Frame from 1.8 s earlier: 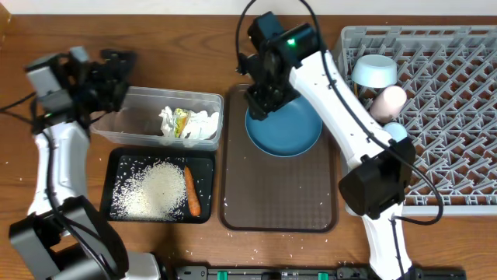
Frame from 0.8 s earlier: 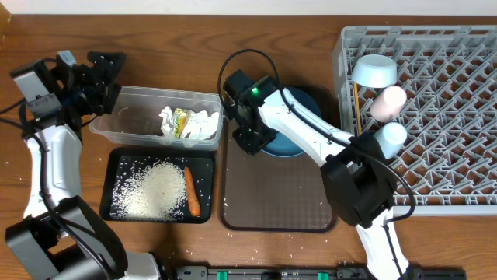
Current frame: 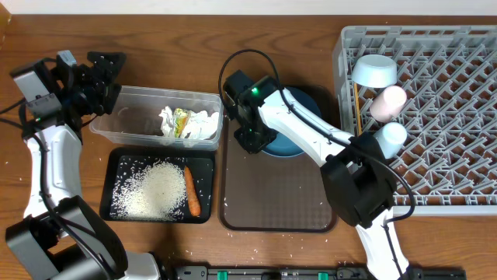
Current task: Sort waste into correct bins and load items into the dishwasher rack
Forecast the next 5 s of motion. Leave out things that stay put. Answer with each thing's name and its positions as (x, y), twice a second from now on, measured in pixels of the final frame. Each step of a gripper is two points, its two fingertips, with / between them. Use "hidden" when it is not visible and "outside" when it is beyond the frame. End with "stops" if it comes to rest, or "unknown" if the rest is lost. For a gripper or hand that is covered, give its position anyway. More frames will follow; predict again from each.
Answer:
dark blue bowl: (283, 121) (283, 122) (283, 122) (275, 111) (266, 100) (347, 69) (449, 33) (447, 52) (451, 68) (460, 68) (438, 54)
robot's right gripper: (253, 149)/(258, 145) (255, 148)/(258, 146) (255, 150)/(260, 147) (260, 149)/(260, 149) (242, 128)/(242, 128) (347, 51)/(347, 51) (450, 38)/(450, 38) (442, 52)/(442, 52) (465, 64)/(465, 64) (466, 60)/(466, 60) (445, 53)/(445, 53)

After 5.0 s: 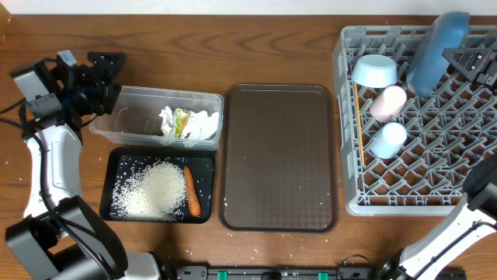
dark blue bowl: (438, 54) (440, 58) (447, 69) (453, 88) (453, 103) stops
robot's right gripper: (445, 53)/(445, 53) (439, 60)/(439, 60) (465, 70)/(465, 70) outside/(495, 92) outside (477, 88)/(479, 94) (390, 55)/(416, 57) (342, 68)/(383, 60) (342, 68)/(383, 60) (339, 68)/(381, 60) (361, 91)/(421, 59)

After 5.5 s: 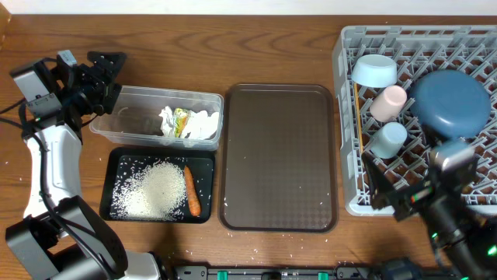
robot's left gripper: (120, 84)/(124, 55) (120, 84)/(124, 55) (121, 84)/(124, 55) (121, 84)/(124, 55) (121, 84)/(124, 55) (121, 84)/(124, 55) (121, 84)/(124, 55) (120, 83)/(124, 54) (152, 60)/(166, 38) (170, 104)/(193, 99) (162, 154)/(186, 145)
robot's right gripper: (365, 157)/(419, 132) (358, 161)/(407, 146) (359, 158)/(403, 149) (362, 157)/(406, 151) (365, 160)/(407, 157) stops

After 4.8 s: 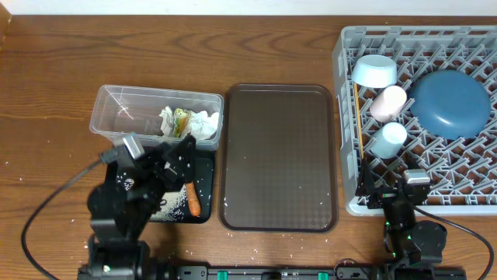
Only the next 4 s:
robot's left gripper: (168, 143)/(192, 137) (148, 151)/(174, 143) (144, 153)/(176, 150) (144, 159)/(182, 158) stops

